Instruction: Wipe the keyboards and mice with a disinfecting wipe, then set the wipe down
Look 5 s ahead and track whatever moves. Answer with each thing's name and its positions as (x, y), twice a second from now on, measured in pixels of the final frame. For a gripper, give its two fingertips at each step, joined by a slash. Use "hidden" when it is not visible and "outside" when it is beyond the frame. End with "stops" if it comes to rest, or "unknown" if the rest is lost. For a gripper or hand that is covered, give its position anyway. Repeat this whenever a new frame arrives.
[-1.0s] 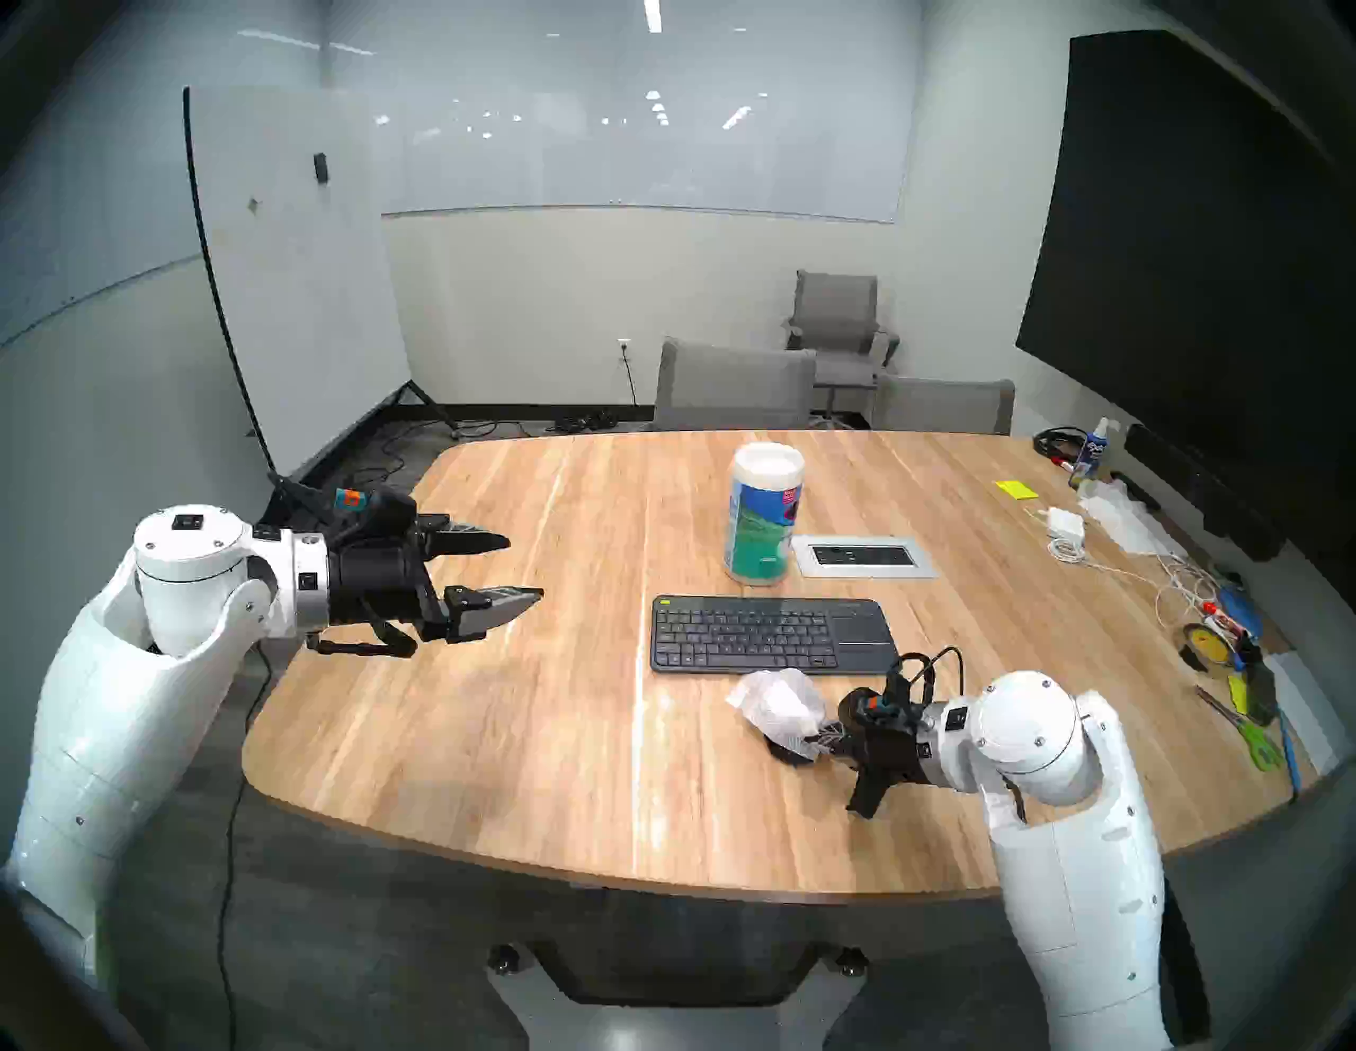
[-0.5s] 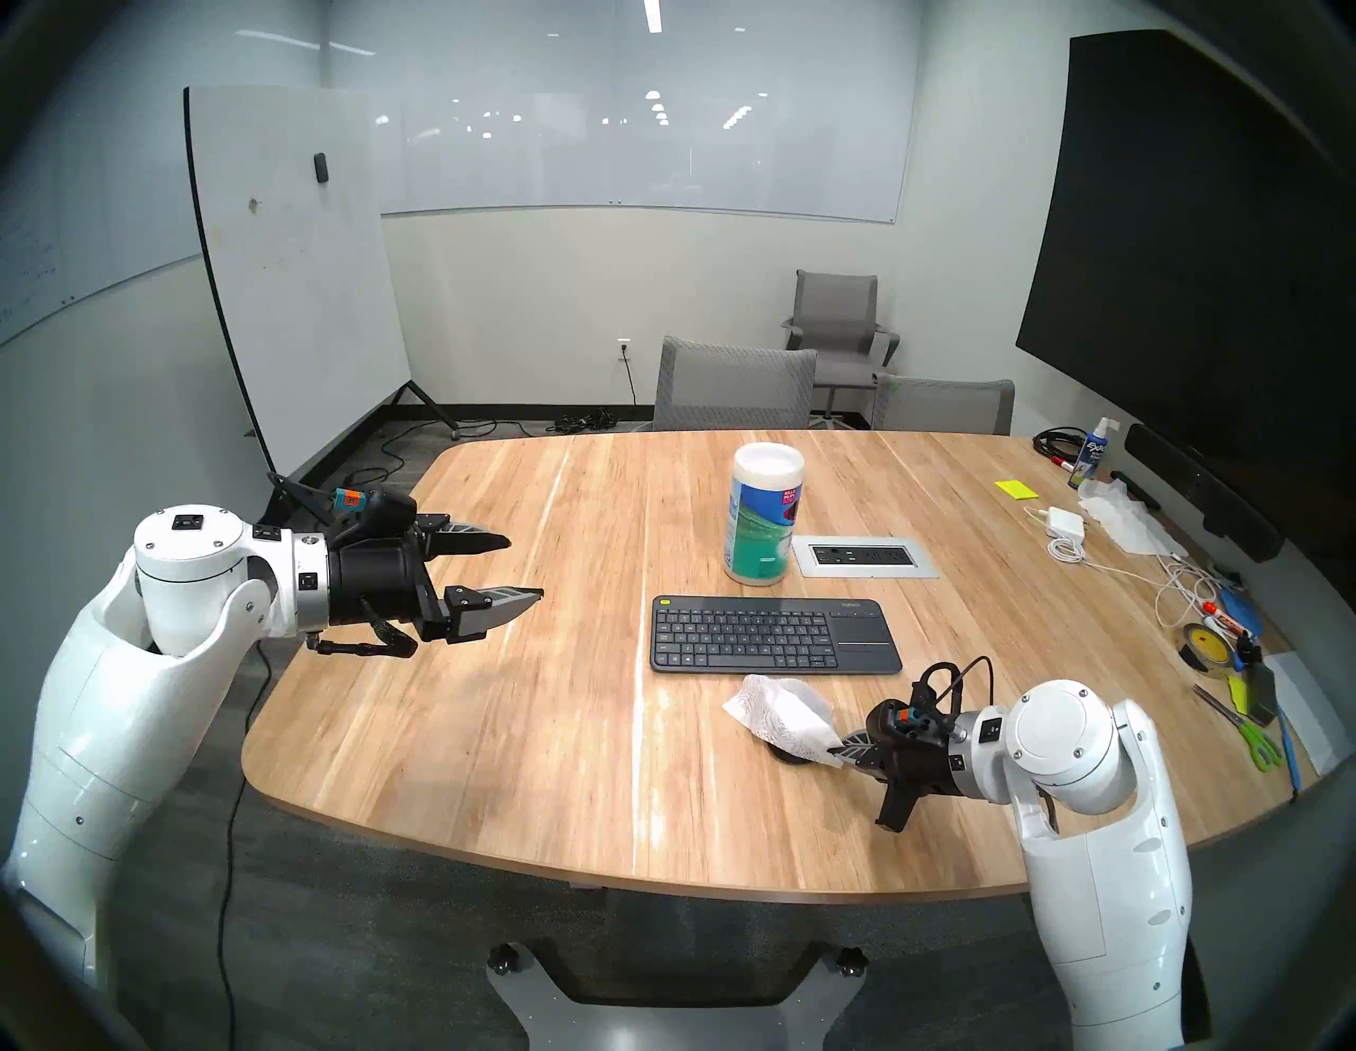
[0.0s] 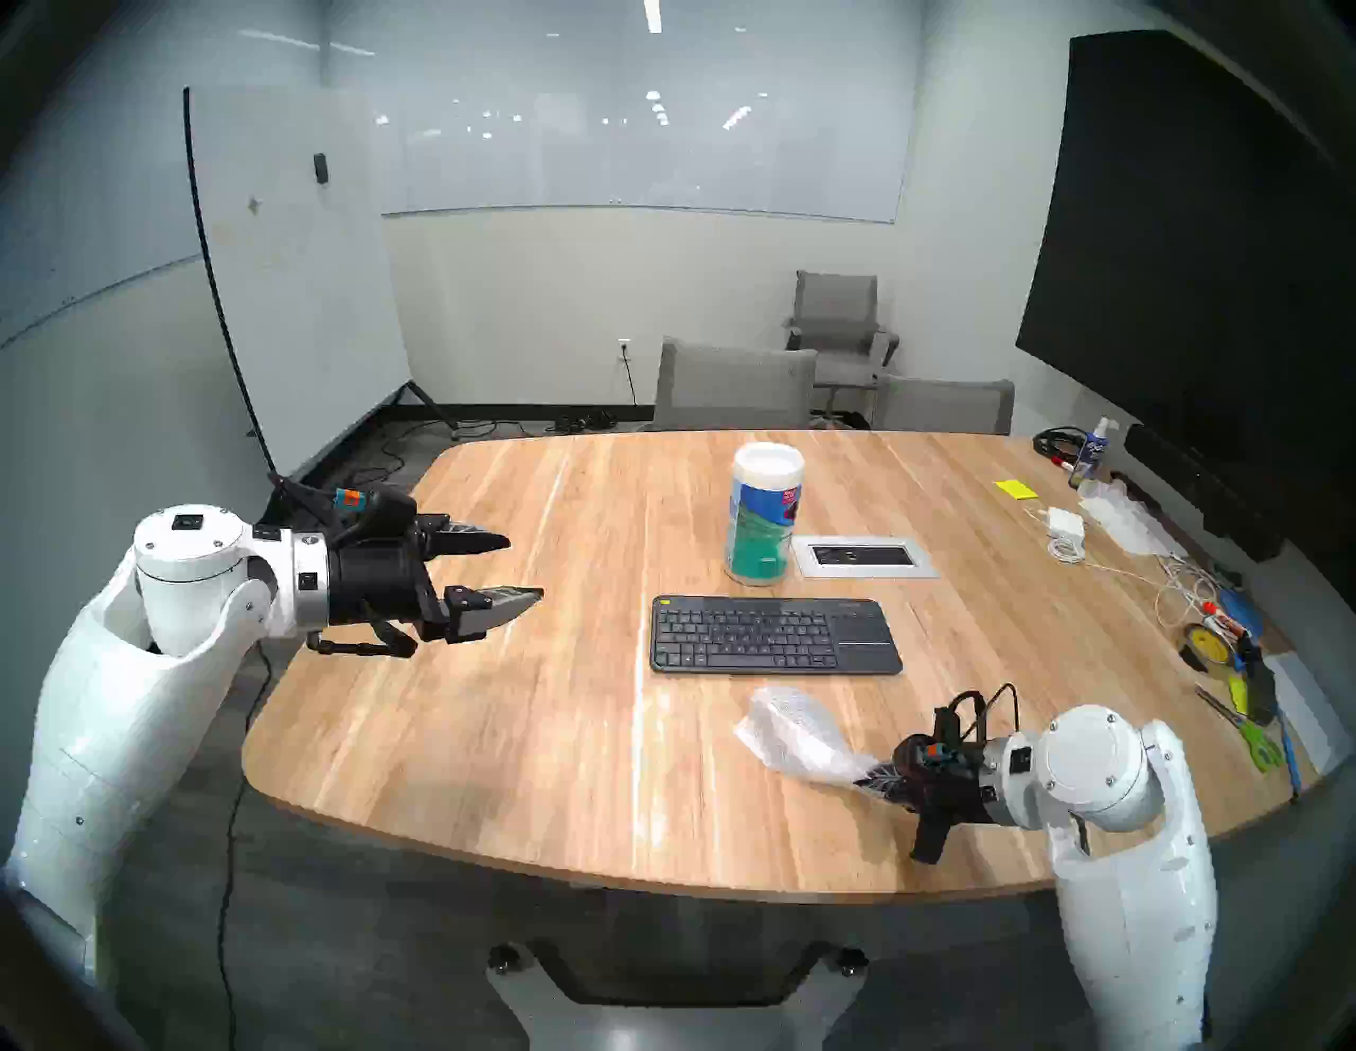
white disinfecting wipe: (799, 737) (828, 755) (857, 754) (870, 737) (873, 702) (876, 674) (883, 640) (889, 607) (900, 581) (917, 570) (932, 563)
right gripper: (854, 780)/(854, 784) (894, 788)/(894, 792) (925, 756)/(925, 761) (930, 702)/(930, 706) (919, 647)/(919, 652) (916, 619)/(916, 625) (922, 590)/(922, 595) (928, 561)/(928, 565) (942, 537)/(942, 541) (959, 528)/(959, 533) (970, 525)/(970, 529)

